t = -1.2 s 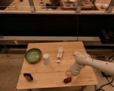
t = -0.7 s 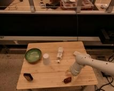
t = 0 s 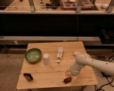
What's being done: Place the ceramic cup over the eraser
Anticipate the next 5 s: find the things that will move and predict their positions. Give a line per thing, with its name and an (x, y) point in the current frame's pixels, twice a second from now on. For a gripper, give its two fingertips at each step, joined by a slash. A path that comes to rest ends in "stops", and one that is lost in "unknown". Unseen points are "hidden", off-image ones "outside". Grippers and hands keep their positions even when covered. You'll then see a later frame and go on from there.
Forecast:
robot's right gripper: (71, 82)/(65, 72) (71, 82)/(65, 72) (71, 78)/(64, 69) (67, 67)/(62, 58) (61, 60)/(58, 51) (58, 57)/(55, 50) (56, 59)/(53, 49) (53, 59)/(48, 49) (49, 60)/(44, 50) (46, 61)/(43, 55) (45, 61)/(45, 60)

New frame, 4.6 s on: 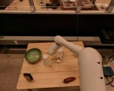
white cup: (46, 60) (48, 62) (44, 60) (41, 58) (39, 59) (33, 63) (28, 67) (25, 69) (25, 71) (27, 73) (27, 76)
robot's right gripper: (46, 61)/(43, 57) (46, 60)/(45, 60) (43, 58)/(42, 57) (39, 56)/(38, 55) (37, 56)/(37, 56) (30, 61)/(30, 60) (23, 64)/(23, 64) (20, 68)/(20, 67) (21, 68)/(21, 68) (23, 73)/(21, 71) (27, 78)/(19, 71)

